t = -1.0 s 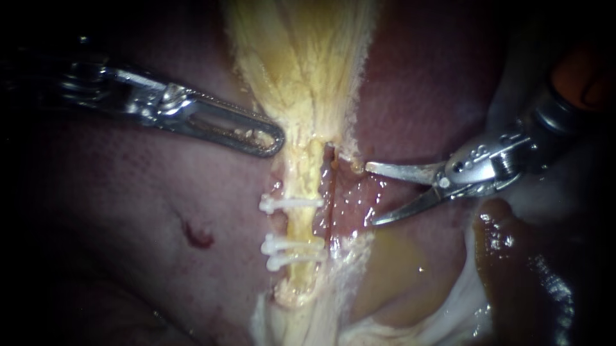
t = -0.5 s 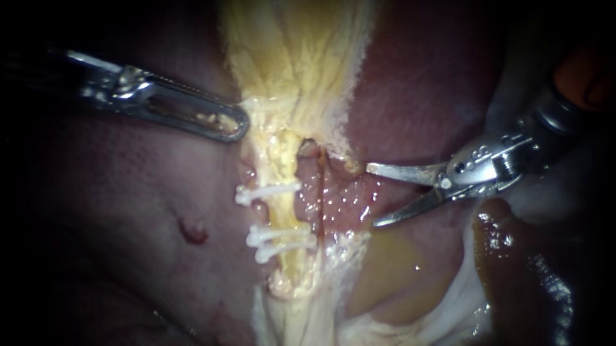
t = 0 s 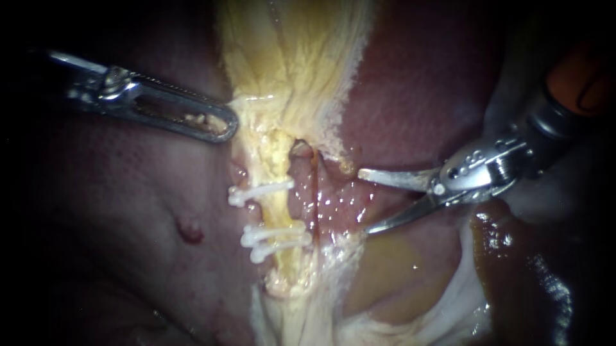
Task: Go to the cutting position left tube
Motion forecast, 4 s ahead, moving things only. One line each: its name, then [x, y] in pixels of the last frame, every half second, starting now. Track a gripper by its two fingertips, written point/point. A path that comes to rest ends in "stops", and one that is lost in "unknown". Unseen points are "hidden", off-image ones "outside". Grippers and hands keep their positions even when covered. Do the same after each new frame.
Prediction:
yellow tube with white clips: [275, 211] [279, 213] [281, 215] [281, 215] [279, 216] [274, 218] [269, 220] [265, 222] [263, 223]
left gripper: [237, 123]/[234, 130] [242, 125]/[239, 132] [246, 128]/[244, 135] [247, 128]/[244, 135] [249, 129]/[246, 136] [250, 131]/[247, 137] [250, 132]/[247, 139] stops
right gripper: [358, 174]/[365, 232] [308, 193]/[311, 249] [295, 189]/[293, 238] [295, 190]/[292, 238] [281, 203]/[273, 251] [258, 214]/[253, 262] [238, 218]/[237, 267] [217, 222]/[221, 273] [205, 224]/[212, 276]

